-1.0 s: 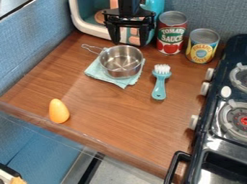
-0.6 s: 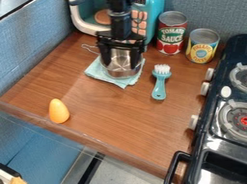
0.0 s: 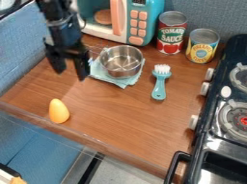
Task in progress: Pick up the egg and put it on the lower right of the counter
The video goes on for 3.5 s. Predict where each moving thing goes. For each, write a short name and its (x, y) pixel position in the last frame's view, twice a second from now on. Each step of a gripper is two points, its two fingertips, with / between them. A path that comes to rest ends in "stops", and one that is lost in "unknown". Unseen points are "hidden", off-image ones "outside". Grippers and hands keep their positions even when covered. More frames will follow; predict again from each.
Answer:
orange plastic egg: (59, 111) (59, 111) (58, 111) (68, 102) (91, 104) (121, 126) (137, 134) (137, 135)
black robot gripper: (59, 73)/(83, 80) (48, 96)/(71, 106) (47, 110)/(64, 119) (58, 103)/(75, 110) (81, 103)/(99, 111) (111, 124)/(128, 135) (125, 132)/(144, 144) (120, 130)/(145, 146)

